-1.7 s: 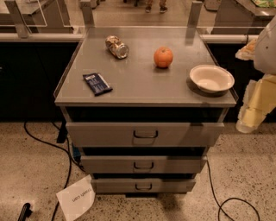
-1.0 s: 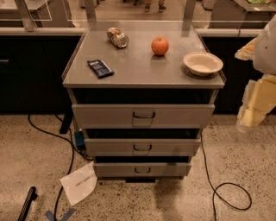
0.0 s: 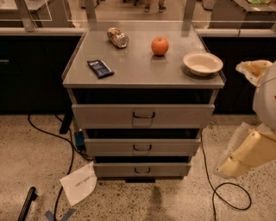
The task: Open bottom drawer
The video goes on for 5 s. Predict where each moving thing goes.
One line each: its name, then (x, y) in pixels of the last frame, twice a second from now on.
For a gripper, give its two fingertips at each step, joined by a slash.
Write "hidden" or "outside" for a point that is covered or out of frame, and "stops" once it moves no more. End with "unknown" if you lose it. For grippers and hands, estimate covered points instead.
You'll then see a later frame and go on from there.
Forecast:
robot gripper: (237, 67)/(218, 174) (228, 81)/(207, 175) (218, 94)/(196, 177) (208, 109)/(187, 181) (196, 126)/(180, 189) (197, 128)/(179, 190) (194, 137)/(175, 192) (190, 149)/(169, 195) (186, 161)/(163, 198) (180, 169)/(168, 189) (174, 176)/(172, 181)

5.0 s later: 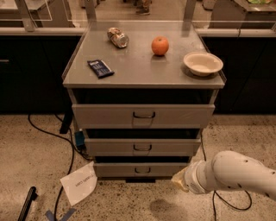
robot gripper: (174, 176)/(172, 181) (170, 174)/(171, 180) (166, 173)/(170, 180) (165, 169)/(169, 177) (166, 172)/(169, 181) (166, 177)/(169, 185) (165, 175)/(167, 184) (162, 170)/(165, 179) (161, 167)/(164, 176) (162, 166)/(164, 176) (164, 164)/(164, 175)

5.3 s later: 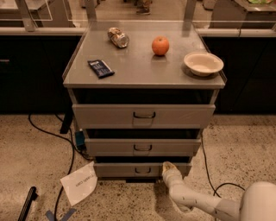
gray bottom drawer: (142, 168) (142, 168) (142, 168) (142, 168) (142, 168) (142, 168) (142, 168) (142, 170) (142, 172) (142, 174) (143, 178)
robot gripper: (165, 163)/(165, 175) (165, 162)/(164, 174) (164, 161)/(163, 173) (164, 160)/(163, 172) (166, 161)/(165, 172) (166, 161)/(165, 172) (166, 161)/(165, 172) (167, 164)/(167, 175) (169, 167)/(169, 177) (171, 171)/(171, 181) (173, 179)/(174, 189)

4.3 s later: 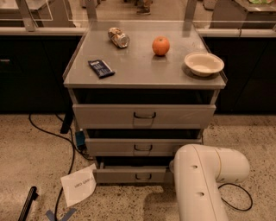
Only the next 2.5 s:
gray bottom drawer: (142, 173) (142, 177) (143, 181) (143, 185) stops
robot gripper: (170, 168)/(170, 179) (173, 176)/(173, 186) (175, 184)/(176, 194) (176, 190)/(178, 199) (176, 192)/(177, 201) (175, 193)/(177, 202)

